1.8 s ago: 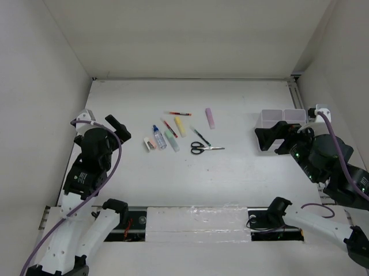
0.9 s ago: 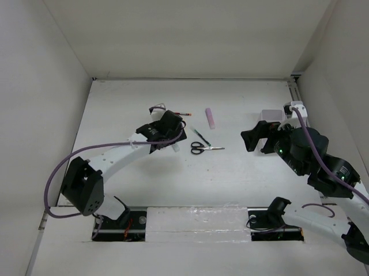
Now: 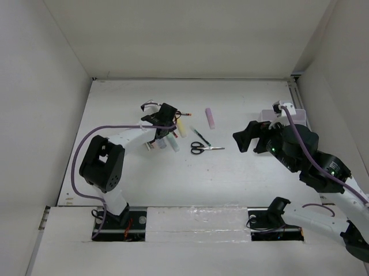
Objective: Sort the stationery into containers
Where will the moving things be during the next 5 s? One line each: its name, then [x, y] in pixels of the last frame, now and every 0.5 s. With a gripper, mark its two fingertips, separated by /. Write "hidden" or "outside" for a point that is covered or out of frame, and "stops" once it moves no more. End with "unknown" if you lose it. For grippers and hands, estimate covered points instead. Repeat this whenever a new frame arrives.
clear spray bottle with blue cap: [160, 138] [161, 138] [162, 137] hidden hidden [184, 113] [194, 118] [201, 122] [201, 122] [231, 116] [262, 110]
robot's left gripper: [155, 136]/[168, 129] [158, 140]/[169, 135] [160, 140]/[167, 136] [160, 143]/[164, 140] [161, 143]/[165, 141] [167, 113]/[172, 112] [195, 131]/[199, 134] [198, 132]/[202, 135] [199, 131]/[203, 135] [186, 125]/[204, 135] [165, 138]/[185, 138]
robot's right gripper: [234, 133]/[256, 129] [233, 133]/[255, 129] [232, 134]/[253, 130] [230, 134]/[251, 130] [228, 133]/[249, 129] [229, 125]/[247, 122] [199, 120]/[214, 116] [199, 118]/[213, 116] [200, 115]/[203, 114] [214, 104]/[218, 105] [268, 95]/[273, 97]

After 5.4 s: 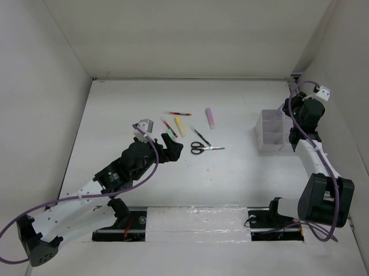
clear spray bottle with blue cap: [287, 105] [291, 103] [295, 106] [294, 111] [291, 116] hidden [291, 117] hidden hidden [290, 117] [290, 117]
robot's left gripper: [163, 145]/[182, 144] [165, 146]/[184, 147] [167, 146]/[186, 147] [170, 147]/[188, 148] [168, 146]/[187, 147] [163, 148]/[183, 143] [165, 144]/[185, 137] [169, 145]/[182, 140] [173, 146]/[179, 144] [173, 148]/[176, 147] [184, 141]/[187, 141]
robot's right gripper: [288, 99]/[292, 101] [299, 93]/[303, 95] [302, 97]/[306, 99] [305, 99]/[310, 103] [295, 91]/[312, 101] [253, 78]/[274, 85] [234, 115]/[254, 115] [235, 123]/[255, 122] [234, 126]/[254, 124] [231, 127]/[251, 125] [214, 129]/[230, 124]

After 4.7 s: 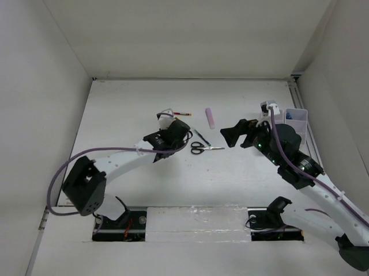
green highlighter: hidden [191, 132] [198, 133] hidden hidden hidden hidden [268, 115] hidden hidden hidden
robot's left gripper: [176, 142]/[180, 141] [189, 142]/[193, 143] [195, 143]/[198, 145] [193, 142]/[204, 148] [177, 140]/[197, 145] [174, 145]/[194, 150] [177, 147]/[196, 153] [178, 148]/[197, 155] [171, 143]/[191, 141] [178, 129]/[196, 122] [175, 133]/[189, 127]
robot's right gripper: [222, 129]/[239, 125] [206, 128]/[221, 122] [199, 128]/[211, 123] [192, 131]/[195, 130] [249, 98]/[253, 99] [275, 100]/[279, 102] [277, 99]/[281, 101] [273, 97]/[286, 104] [247, 91]/[264, 95] [238, 105]/[254, 107] [246, 110]/[263, 111]

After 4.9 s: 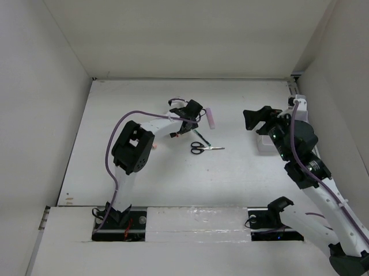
yellow highlighter: [180, 127] [180, 127] [180, 127] [180, 127] hidden hidden hidden hidden hidden [206, 120] [212, 118]
robot's left gripper: [175, 133]/[189, 127] [176, 133]/[190, 127] [178, 126]/[192, 120] [179, 130]/[191, 126] [180, 130]/[187, 127] [178, 132]/[186, 128] [179, 132]/[182, 130] [179, 132]/[182, 131] [178, 114]/[181, 113] [202, 128]/[205, 129] [207, 125]/[210, 127]
robot's right gripper: [245, 110]/[262, 111] [245, 112]/[262, 113] [242, 112]/[259, 113] [242, 113]/[258, 113] [242, 113]/[258, 113] [241, 113]/[258, 113] [241, 113]/[257, 113] [239, 114]/[255, 114] [234, 114]/[248, 112] [213, 110]/[223, 107] [212, 110]/[220, 110]

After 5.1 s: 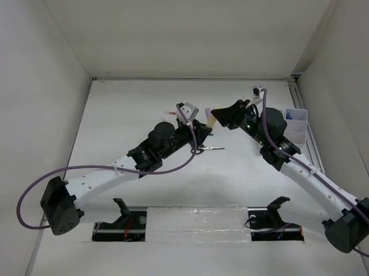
yellow highlighter: [213, 118] [216, 116] [275, 105] [275, 105] [274, 109] [274, 113] hidden hidden hidden hidden [268, 117]
robot's left gripper: [208, 126]/[211, 128] [197, 120]/[216, 129] [185, 129]/[206, 134] [182, 137]/[202, 143] [184, 137]/[203, 144] [185, 138]/[204, 145] [183, 137]/[203, 142] [200, 122]/[220, 122] [207, 124]/[224, 121] [209, 123]/[217, 121] [209, 123]/[212, 122]
robot's right gripper: [212, 110]/[216, 110] [215, 107]/[218, 107] [280, 91]/[284, 93] [278, 93]/[282, 94] [278, 99]/[282, 100] [278, 100]/[283, 101] [269, 89]/[289, 93] [261, 88]/[281, 91] [260, 108]/[279, 112] [263, 115]/[281, 116] [258, 118]/[275, 119]

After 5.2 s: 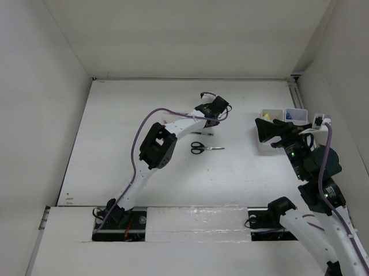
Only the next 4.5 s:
pink highlighter: hidden hidden [227, 121] [233, 122] [243, 119] [261, 115] [278, 114] [276, 116] hidden hidden
green pen: [200, 133] [195, 140] hidden hidden hidden hidden [195, 140] stops
robot's left gripper: [207, 124]/[210, 123] [207, 125]/[210, 125] [221, 128]/[225, 130] [230, 130]/[233, 132] [222, 125]/[239, 136] [192, 133]/[213, 139] [180, 149]/[200, 155] [182, 151]/[201, 157] [180, 150]/[200, 156] [175, 151]/[196, 149]
robot's right gripper: [257, 118]/[273, 119] [254, 112]/[270, 116] [236, 112]/[250, 115] [232, 116]/[239, 117] [233, 115]/[236, 115] [272, 103]/[276, 103] [283, 100]/[286, 102] [281, 98]/[285, 99] [273, 93]/[292, 96] [243, 89]/[266, 91]

